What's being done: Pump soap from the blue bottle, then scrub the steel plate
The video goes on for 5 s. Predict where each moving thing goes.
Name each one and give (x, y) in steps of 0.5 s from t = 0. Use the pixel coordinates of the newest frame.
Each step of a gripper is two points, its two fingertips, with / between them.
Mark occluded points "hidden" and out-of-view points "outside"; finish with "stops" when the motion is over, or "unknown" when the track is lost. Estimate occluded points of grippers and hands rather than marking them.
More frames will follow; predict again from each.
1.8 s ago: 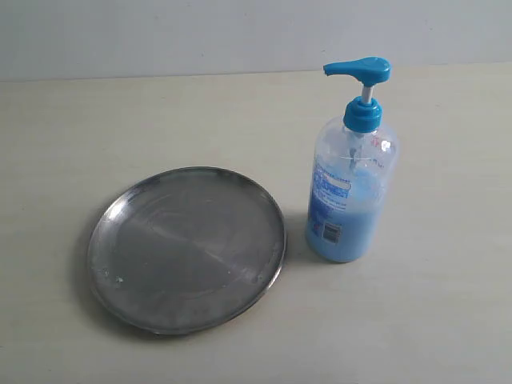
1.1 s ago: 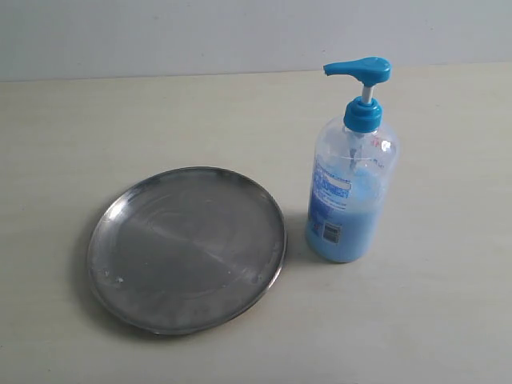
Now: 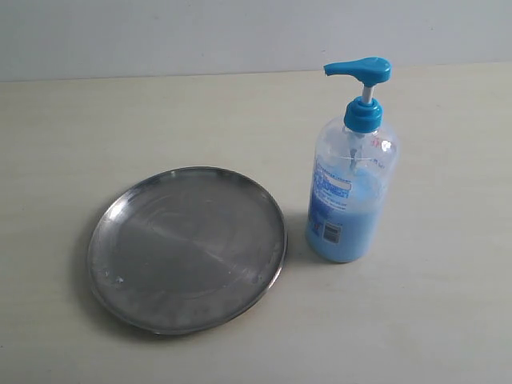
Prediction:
robot's right gripper: outside outside outside outside (445, 196)/(445, 196) (413, 228)/(413, 227) (440, 239)/(440, 238) (381, 228)/(438, 206) (340, 220)/(412, 186) (312, 191)/(378, 161) (305, 180)/(360, 157)

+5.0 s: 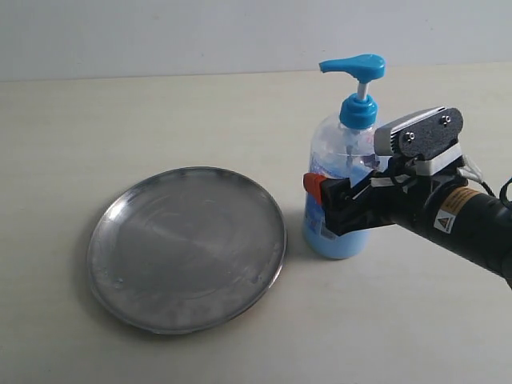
blue soap pump bottle: (347, 173) (332, 170) (317, 167) (299, 168) (293, 168) stops
robot's left gripper: outside outside outside outside outside outside outside outside outside (116, 68)/(117, 68) (226, 42)/(227, 42)
robot's right gripper: (305, 180)/(360, 157) (300, 184)/(353, 152) (282, 188)/(328, 145) (273, 189)/(315, 141) (263, 192)/(307, 144) stops

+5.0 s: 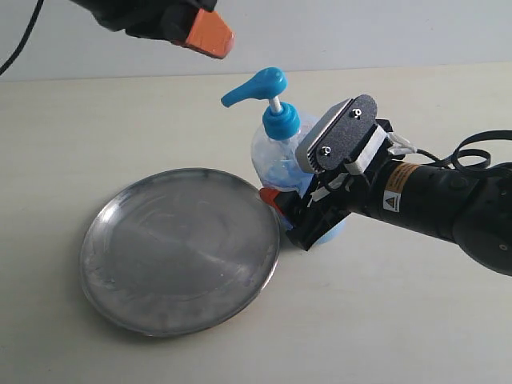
robot's left gripper: (226, 42)/(227, 42) (262, 42)/(263, 42) (268, 46)/(269, 46) (271, 60)/(272, 60) (273, 66)/(274, 66) (273, 67)/(274, 67) (272, 70)/(273, 71) (279, 71)/(280, 71) (278, 80)/(280, 80) (278, 89)/(279, 90) (273, 96)/(274, 97)

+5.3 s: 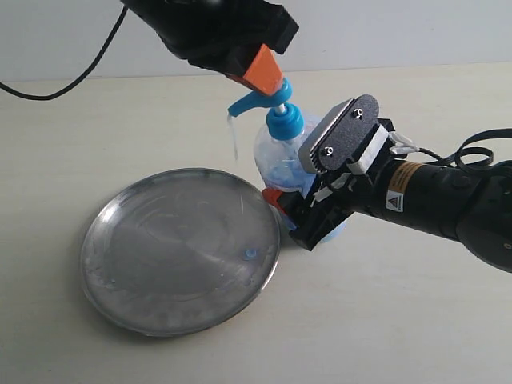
blue soap pump bottle: (298, 169) (301, 168) (297, 169) (293, 170) (293, 168) (302, 163) (315, 156) (333, 150) (352, 149) (359, 157) (360, 156)
robot's left gripper: (276, 101)/(278, 102) (287, 106)/(288, 106) (293, 103)/(294, 103) (279, 67)/(281, 68) outside outside outside outside outside outside (201, 12)/(202, 13)
robot's right gripper: (263, 197)/(304, 147) (264, 195)/(307, 147) (266, 192)/(310, 146) (265, 194)/(308, 146) (262, 198)/(302, 147) (269, 189)/(314, 142) (278, 178)/(328, 138) (291, 165)/(347, 136) (313, 163)/(367, 140) (317, 165)/(372, 140) (314, 169)/(379, 138)

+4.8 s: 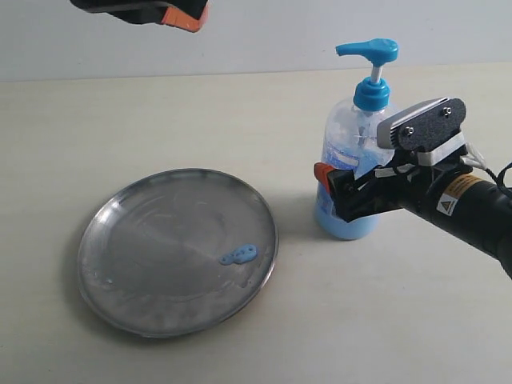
robot's left gripper: (200, 10)/(201, 10) (200, 13)/(201, 14) (194, 70)/(195, 70) (192, 97)/(193, 98) (197, 117)/(199, 118) (189, 151)/(190, 152) (177, 230)/(178, 231) (201, 252)/(202, 253) (235, 250)/(236, 250) (246, 262)/(247, 263) (253, 255)/(254, 256)
robot's right gripper: (315, 169)/(378, 139) (317, 156)/(384, 124) (329, 137)/(402, 104) (351, 116)/(433, 86) (442, 153)/outside (484, 206)/outside outside outside outside (508, 175)/(508, 175) (507, 176)/(508, 176)

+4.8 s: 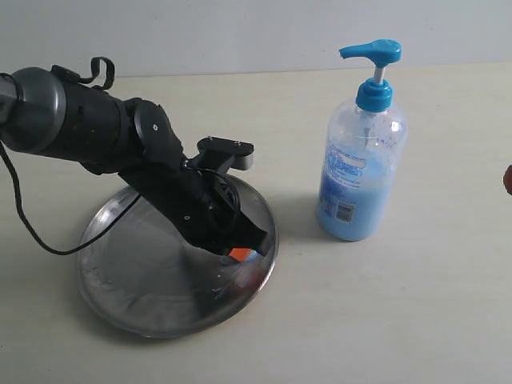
robot's left gripper: (250, 257)/(251, 258) (259, 254)/(260, 255) (257, 244)/(258, 244) (251, 260)/(252, 260) (257, 269)/(258, 269) (262, 256)/(263, 256) (252, 250)/(253, 250) (234, 270)/(234, 270) (241, 273)/(242, 274) (248, 273)/(249, 273) (266, 249)/(267, 250)

